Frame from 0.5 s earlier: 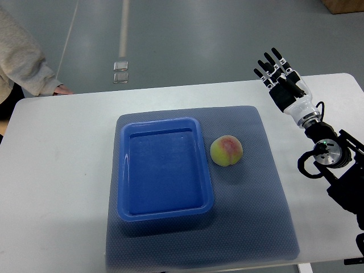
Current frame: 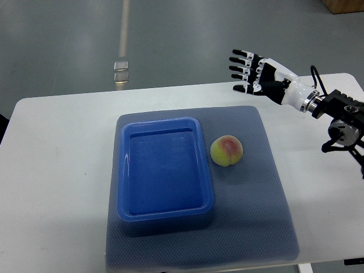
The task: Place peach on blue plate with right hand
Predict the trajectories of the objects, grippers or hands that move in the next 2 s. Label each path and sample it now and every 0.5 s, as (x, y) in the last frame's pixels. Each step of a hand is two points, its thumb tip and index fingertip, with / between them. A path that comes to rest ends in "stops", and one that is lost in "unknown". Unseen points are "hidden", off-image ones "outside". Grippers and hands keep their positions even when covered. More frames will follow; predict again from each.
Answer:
yellow-red peach: (226, 151) (226, 151) (226, 152) (197, 155) (168, 158)
black and white robot hand: (234, 88)/(231, 76) (243, 160)/(215, 128) (235, 163)/(215, 140) (206, 165)/(185, 143) (177, 168)/(155, 147)

